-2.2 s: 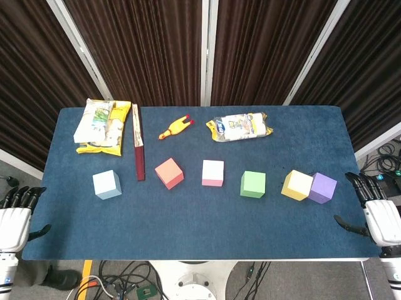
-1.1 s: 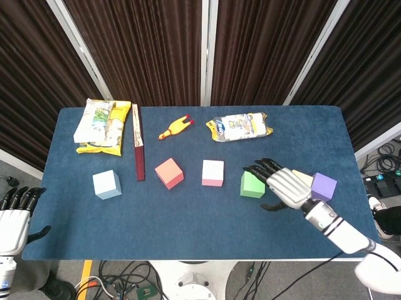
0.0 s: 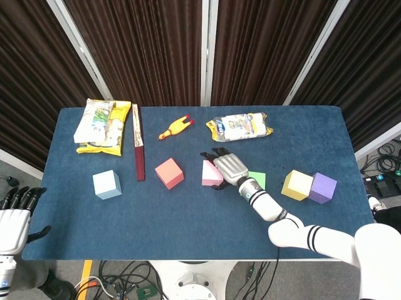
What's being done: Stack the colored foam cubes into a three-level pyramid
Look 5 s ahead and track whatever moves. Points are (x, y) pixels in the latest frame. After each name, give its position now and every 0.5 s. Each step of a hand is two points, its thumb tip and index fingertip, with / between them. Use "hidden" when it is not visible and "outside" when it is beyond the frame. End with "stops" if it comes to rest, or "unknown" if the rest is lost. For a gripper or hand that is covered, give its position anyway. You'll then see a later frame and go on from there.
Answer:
pink foam cube: (213, 173) (211, 176) (209, 182) stops
left robot hand: (51, 227)/(46, 188) (51, 226)/(47, 187) (51, 226)/(47, 187) (63, 215)/(64, 177) (118, 188)/(128, 151) (155, 187)/(166, 150) (171, 187)/(177, 150) (171, 184)/(174, 148) (170, 185)/(173, 150) (171, 184)/(177, 152) (172, 185)/(183, 155)
right robot hand: (212, 187)/(200, 154) (209, 186)/(199, 159) (207, 192)/(196, 164) (224, 191)/(211, 156) (280, 169)/(276, 129) (292, 173)/(291, 133) (296, 176)/(295, 136) (299, 178)/(298, 138) (299, 178)/(298, 139) (300, 179)/(300, 139) (304, 179)/(306, 140)

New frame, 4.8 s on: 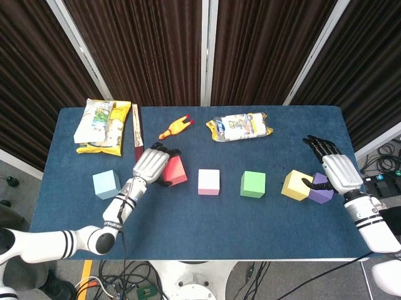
red foam cube: (174, 171) (177, 175) (182, 179) (187, 180) (189, 179) stops
left robot hand: (172, 183)/(180, 152) (172, 187)/(187, 159) (176, 189)/(193, 163) (181, 190)/(200, 166) (183, 189)/(202, 165) (184, 190)/(203, 165) (185, 191)/(204, 166) (186, 189)/(205, 165) (187, 191)/(207, 166) (189, 192)/(207, 164) (192, 194)/(207, 163)
right robot hand: (302, 179)/(303, 139) (307, 180)/(309, 140) (308, 181)/(311, 141) (309, 180)/(312, 141) (310, 179)/(313, 141) (310, 179)/(313, 141) (311, 179)/(314, 141) stops

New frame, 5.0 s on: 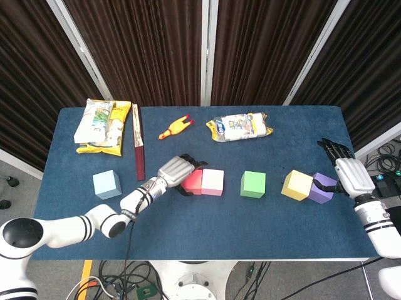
green foam cube: (253, 184) (253, 184) (253, 184) (253, 184) (253, 184) (253, 184) (252, 184) (241, 182) (235, 182) stops
left robot hand: (192, 194)/(207, 163) (164, 182)/(178, 145) (133, 177)/(143, 135) (124, 180)/(131, 137) (123, 180)/(130, 137) (122, 181)/(128, 137) stops
right robot hand: (313, 180)/(317, 142) (307, 189)/(307, 150) (285, 196)/(283, 155) (260, 196)/(255, 158) (253, 195)/(246, 158) (249, 195)/(240, 159) (249, 194)/(238, 163) (238, 193)/(226, 162) (232, 192)/(220, 162) (232, 192)/(219, 162) (230, 192)/(217, 162)

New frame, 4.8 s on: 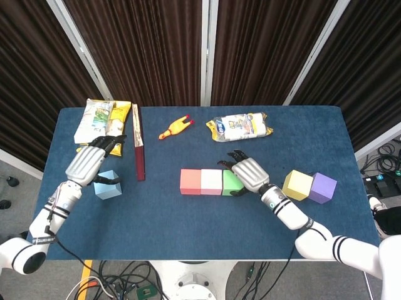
light blue foam cube: (107, 185) (107, 185) (107, 185) (107, 185) (107, 185) (107, 185) (107, 185) (107, 185) (108, 184) (130, 175) (159, 170)
left robot hand: (121, 179)/(127, 136) (120, 179)/(125, 135) (120, 179)/(124, 135) (119, 179)/(123, 136) (112, 185)/(117, 144) (103, 196)/(109, 156) (104, 199)/(108, 162) (104, 197)/(108, 165) (104, 196)/(107, 169) (124, 187)/(131, 159) (153, 181)/(163, 153)
right robot hand: (231, 193)/(217, 163) (229, 191)/(216, 162) (229, 192)/(215, 160) (238, 191)/(224, 154) (274, 184)/(269, 143) (301, 180)/(302, 136) (301, 181)/(302, 137) (301, 182)/(302, 138) (300, 182)/(301, 139) (305, 181)/(308, 137) (311, 180)/(317, 136)

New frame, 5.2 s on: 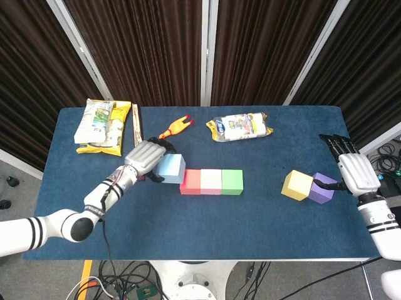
light blue foam cube: (170, 169) (187, 172) (194, 173) (199, 174) stops
left robot hand: (164, 179)/(175, 152) (181, 183)/(192, 156) (188, 183)/(198, 156) (192, 184)/(203, 156) (195, 184)/(206, 156) (195, 185)/(206, 157) (195, 186)/(206, 157) (195, 186)/(206, 157) (195, 188)/(207, 155) (189, 187)/(202, 146) (149, 166)/(159, 122)
right robot hand: (313, 180)/(320, 136) (317, 181)/(322, 136) (318, 181)/(324, 137) (318, 181)/(324, 137) (319, 181)/(325, 136) (319, 181)/(325, 137) (319, 181)/(325, 137) (318, 181)/(325, 137) (319, 181)/(325, 137) (319, 184)/(325, 140) (312, 197)/(316, 155)

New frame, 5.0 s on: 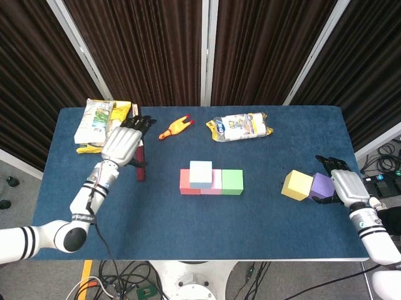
yellow foam cube: (297, 185) (297, 185) (297, 185) (297, 185) (296, 182) (271, 171) (247, 174) (237, 174) (228, 175) (224, 175) (223, 174)
left robot hand: (147, 165)/(157, 121) (131, 169)/(140, 129) (130, 172)/(138, 132) (129, 173)/(138, 132) (123, 174)/(135, 131) (122, 171)/(128, 127) (121, 171)/(127, 127) stops
right robot hand: (312, 197)/(316, 156) (295, 198)/(299, 159) (291, 197)/(293, 159) (291, 195)/(291, 158) (291, 192)/(288, 157) (268, 182)/(253, 147) (244, 184)/(229, 148) (234, 184)/(219, 147) (225, 186)/(209, 149) (221, 185)/(204, 148) (219, 185)/(203, 149)

